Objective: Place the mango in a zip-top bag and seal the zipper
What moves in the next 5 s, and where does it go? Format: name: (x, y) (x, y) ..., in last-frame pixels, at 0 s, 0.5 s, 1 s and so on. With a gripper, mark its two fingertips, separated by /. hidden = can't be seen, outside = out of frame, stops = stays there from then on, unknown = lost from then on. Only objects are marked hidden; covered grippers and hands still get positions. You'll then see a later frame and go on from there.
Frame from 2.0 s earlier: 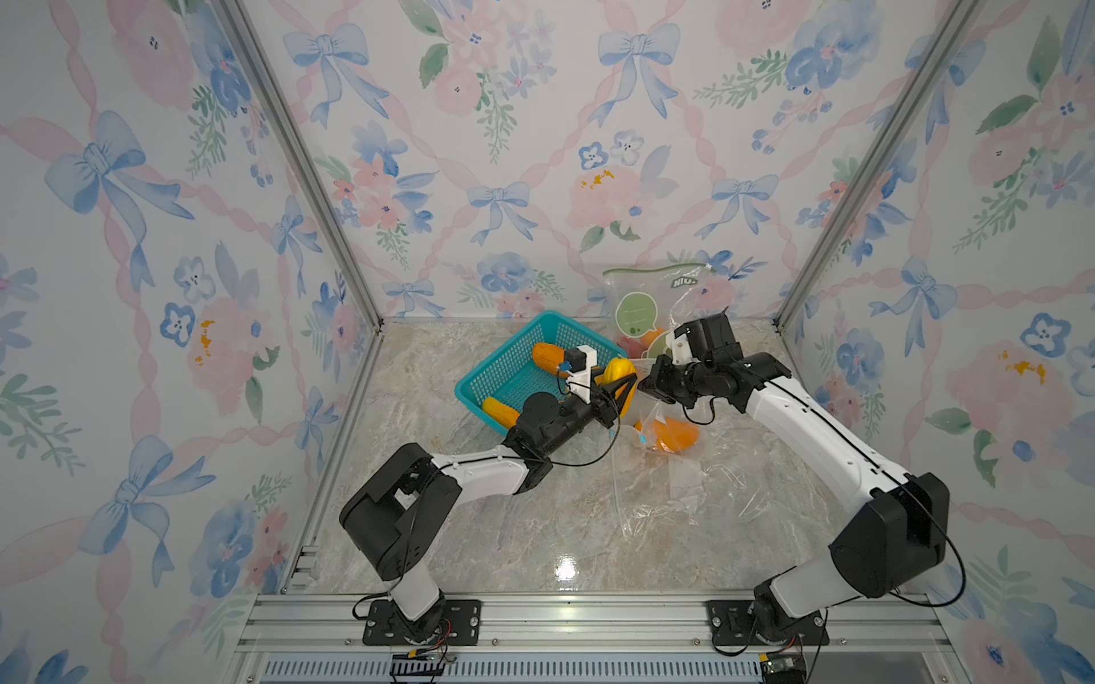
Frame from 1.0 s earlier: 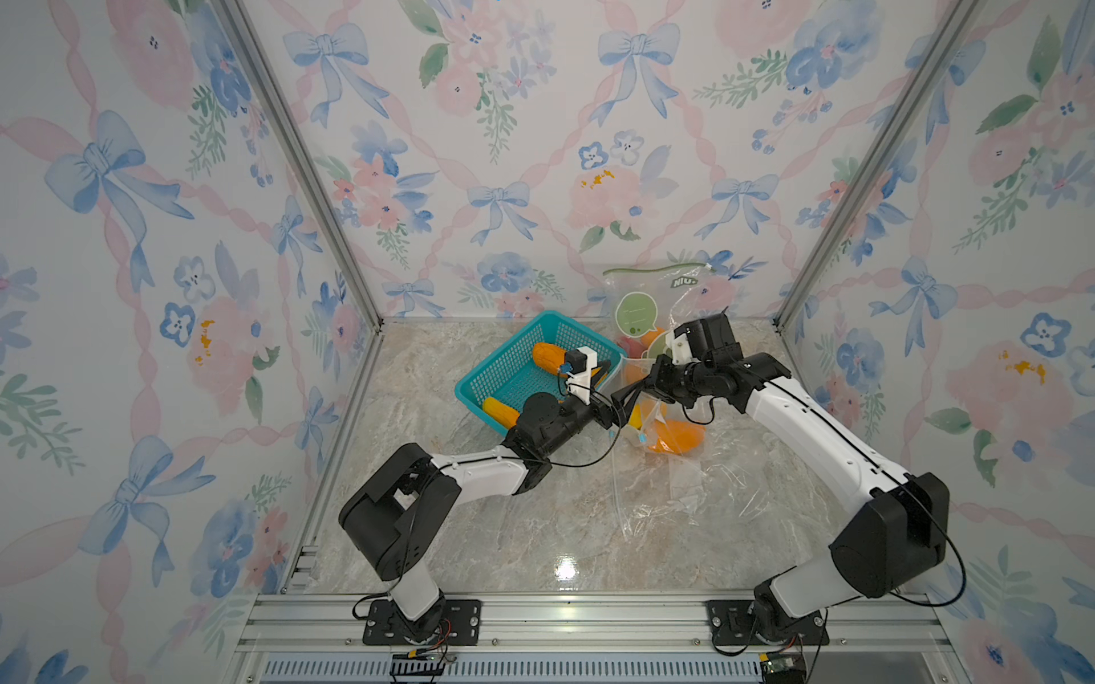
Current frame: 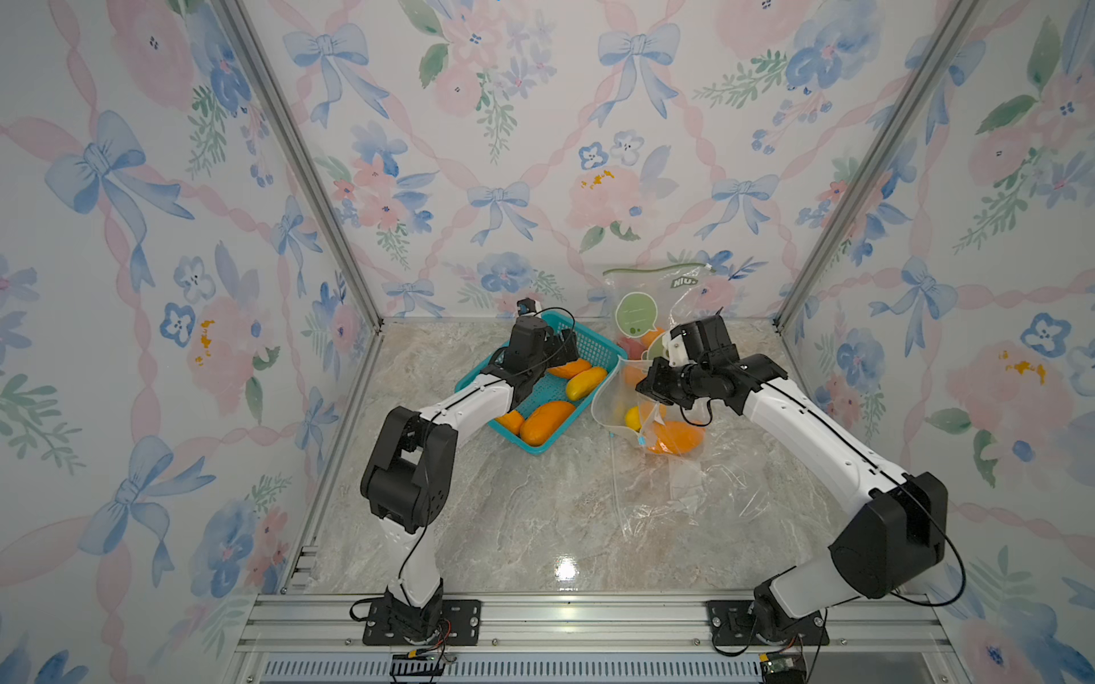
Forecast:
large orange mango: (559, 363) (559, 363) (559, 363) (559, 363) (561, 360) (560, 342) (570, 348) (594, 370) (616, 394) (621, 403) (622, 404)
robot's left gripper: (539, 343)/(575, 336) (542, 356)/(571, 338) (537, 367)/(563, 346) (543, 362)/(562, 346) (544, 357)/(563, 342) (536, 335)/(557, 321) (540, 342)/(564, 333) (570, 356)/(599, 354) (591, 378)/(625, 381) (595, 377)/(629, 381) (565, 378)/(599, 374)

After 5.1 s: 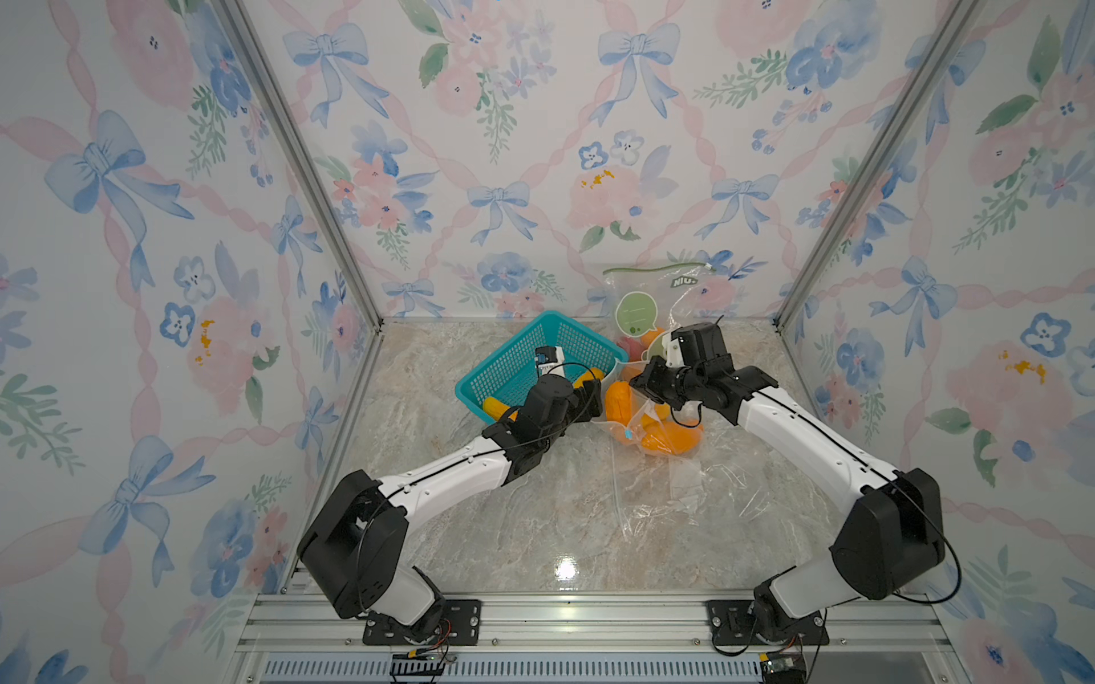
yellow mango: (650, 419) (650, 419) (653, 423) (603, 402) (633, 435) (643, 445) stops
large orange mango: (623, 404) (623, 404) (636, 395) (606, 404) (625, 441) (631, 451) stops
orange mango: (671, 438) (671, 438) (669, 435) (616, 411) (649, 437) (660, 445) stops
clear zip-top bag with white label: (654, 412) (654, 412) (658, 404) (638, 381) (647, 408) (654, 412) stops
robot's left gripper: (564, 387)/(600, 383) (585, 411)/(609, 409) (608, 397)/(609, 397) (652, 322)/(653, 322) (654, 364)/(655, 365) (655, 371)/(656, 372) (655, 373)/(655, 374) (627, 356)/(644, 373) (572, 412)/(599, 449) (596, 437)/(614, 467) (616, 432)/(626, 446)
robot's right gripper: (630, 380)/(630, 380) (631, 380)/(631, 380) (640, 378)/(640, 378) (661, 365)/(661, 365) (642, 385)/(668, 391) (694, 359)/(732, 370) (692, 352)/(711, 355) (705, 353)/(705, 353) stops

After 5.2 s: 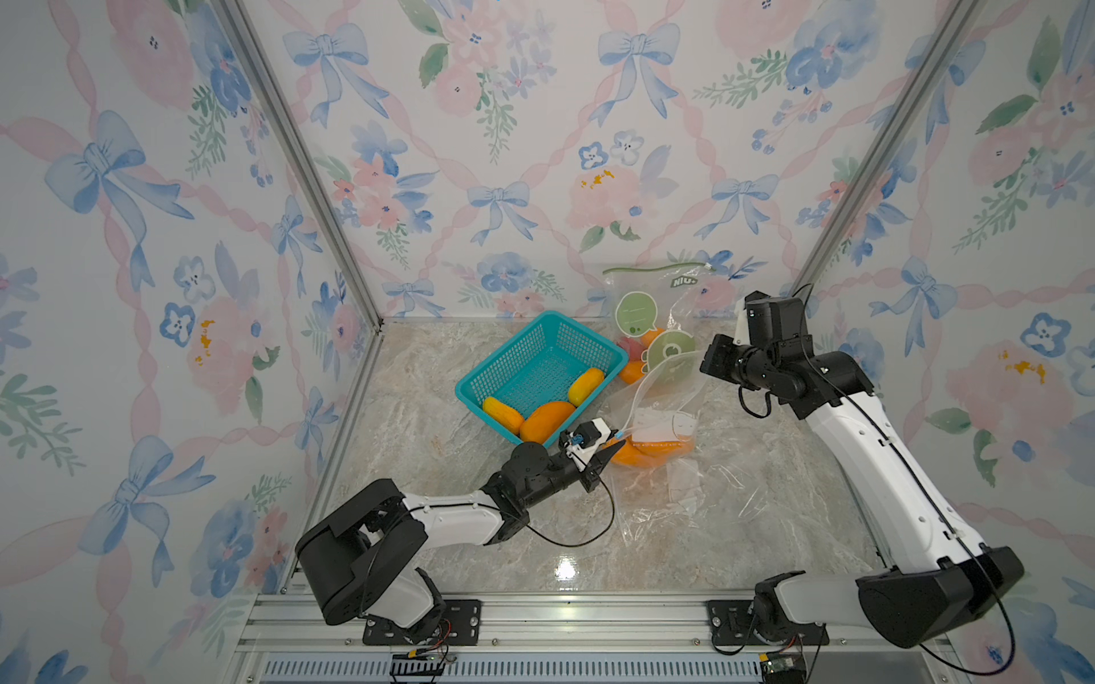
yellow mango: (643, 445) (652, 432) (661, 421) (662, 426) (659, 426) (659, 426) (659, 426) (658, 427) (655, 430) (643, 444) (638, 425)
large orange mango: (631, 451) (639, 443) (645, 437) (646, 440) (642, 441) (642, 441) (641, 441) (641, 441) (638, 442) (626, 447) (622, 428)
orange mango: (660, 445) (673, 438) (684, 434) (684, 440) (679, 445) (679, 445) (679, 445) (678, 445) (675, 448) (659, 465) (653, 448)
clear zip-top bag with white label: (657, 414) (668, 404) (677, 396) (675, 403) (670, 407) (669, 409) (669, 409) (668, 408) (666, 408) (657, 413) (654, 399)
robot's left gripper: (618, 433)/(625, 444) (613, 421)/(614, 422) (627, 372)/(627, 373) (632, 374)/(632, 375) (638, 377)/(638, 378) (637, 375)/(637, 376) (636, 376)/(637, 377) (635, 374)/(636, 375) (631, 369)/(632, 370) (616, 349)/(617, 350) (596, 335)/(597, 336)
robot's right gripper: (707, 354)/(707, 354) (715, 353)/(715, 353) (746, 348)/(759, 353) (697, 349)/(720, 341) (633, 373)/(647, 353) (629, 380)/(638, 364) (629, 377)/(632, 371) (633, 373)/(635, 370) (649, 372)/(650, 369) (681, 371)/(683, 368) (703, 373)/(706, 370)

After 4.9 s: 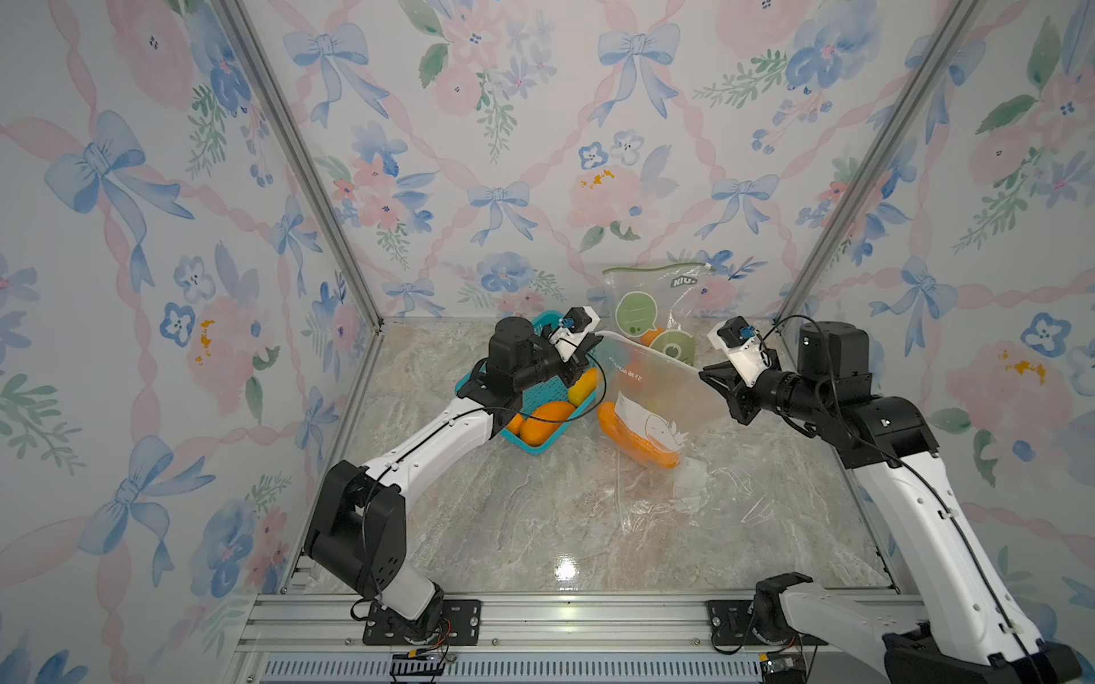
yellow mango: (638, 426) (636, 420) (641, 416) (663, 399) (665, 396) stops
large orange mango: (623, 429) (618, 422) (621, 419) (644, 406) (648, 404) stops
orange mango: (654, 450) (650, 440) (656, 434) (682, 407) (682, 401) (681, 395) stops
clear zip-top bag with white label: (655, 400) (649, 392) (654, 383) (673, 366) (674, 358) (676, 350) stops
robot's left gripper: (599, 337)/(600, 338) (586, 332)/(586, 333) (588, 325)/(588, 326) (624, 321)/(625, 322) (634, 313)/(635, 313) (634, 295)/(634, 296) (628, 297)/(637, 301) (595, 291)/(633, 299) (503, 318)/(549, 317) (457, 362)/(501, 349) (452, 370)/(495, 355)
robot's right gripper: (702, 374)/(704, 371) (707, 371)/(709, 369) (716, 350)/(719, 348) (752, 310)/(756, 310) (751, 303)/(754, 302) (743, 294)/(747, 294) (712, 294)/(753, 292) (735, 290)/(782, 295) (699, 359)/(751, 362) (617, 455)/(649, 452) (606, 490)/(628, 488)

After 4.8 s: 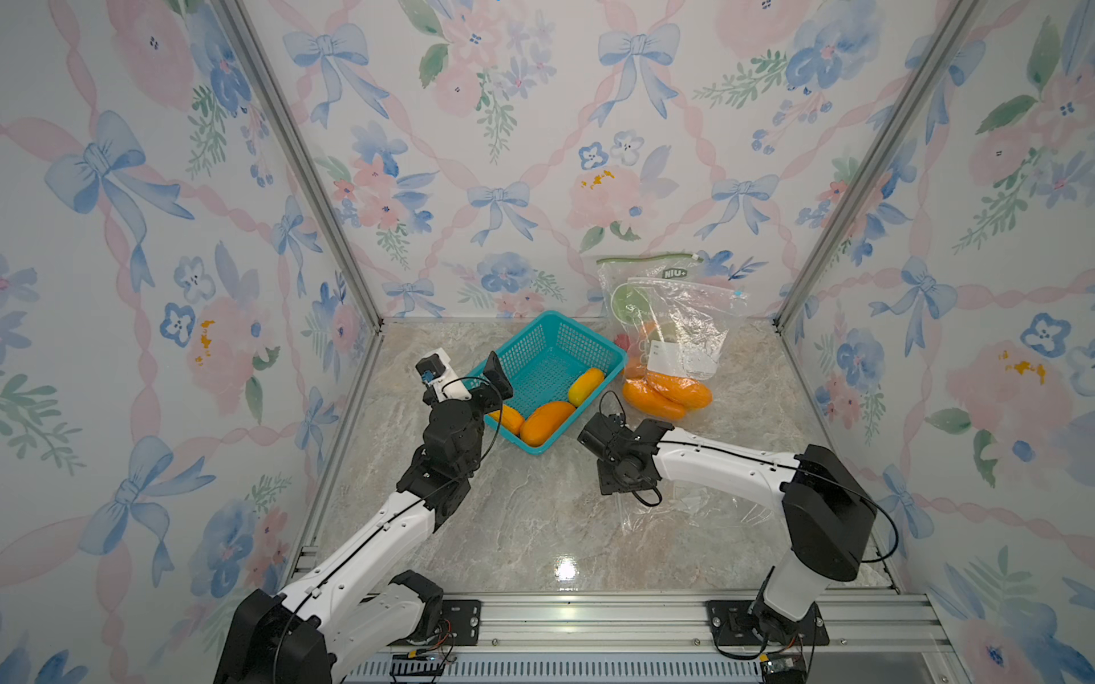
clear zip-top bag: (688, 486) (688, 486) (693, 479) (682, 444) (671, 414) (668, 410) (665, 410) (662, 412) (662, 412) (665, 418) (666, 421)
robot's left gripper: (451, 369)/(494, 354) (454, 371)/(497, 357) (464, 371)/(506, 359) (512, 385)/(544, 382) (578, 407)/(604, 413) (597, 405)/(620, 415) (613, 413)/(629, 426) (618, 412)/(626, 417) (623, 419)/(624, 419) (613, 414)/(613, 414) (599, 416)/(600, 416)
robot's right gripper: (604, 479)/(630, 476) (612, 488)/(621, 488) (618, 482)/(618, 482) (638, 452)/(638, 452) (637, 440)/(637, 440) (629, 434)/(629, 434) (627, 438)/(627, 438) (620, 440)/(620, 440) (619, 442)/(619, 442) (637, 435)/(637, 435) (665, 433)/(665, 433)

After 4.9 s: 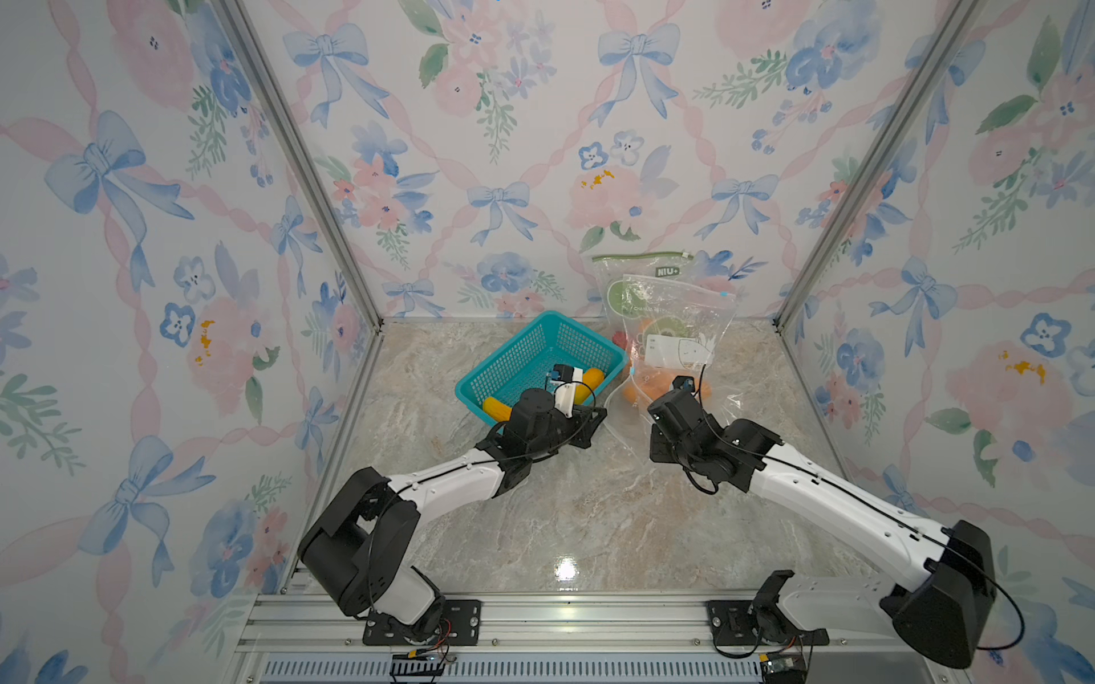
clear zip-top bag: (667, 422) (670, 425) (682, 434) (683, 432) (681, 431) (681, 431) (679, 431) (672, 433) (665, 436) (657, 438) (651, 441)
yellow mango: (585, 385) (585, 385) (585, 385) (585, 385) (585, 385) (583, 383) (580, 378) (589, 402) (598, 426) (605, 446) (615, 451)
robot's left gripper: (605, 412)/(606, 413) (604, 426)/(604, 426) (611, 422)/(619, 424) (571, 378)/(593, 382) (569, 380)/(589, 389) (572, 379)/(596, 390) (571, 379)/(586, 386) (572, 363)/(588, 370) (606, 428)/(618, 431) (600, 457)/(612, 455) (592, 445)/(613, 437)
robot's right gripper: (662, 435)/(662, 435) (673, 427)/(673, 427) (689, 443)/(689, 443) (672, 440)/(672, 440) (665, 438)/(666, 438) (663, 438)/(663, 438) (661, 436)/(661, 436) (656, 435)/(657, 435) (633, 434)/(633, 434) (622, 437)/(622, 437) (611, 441)/(611, 441)

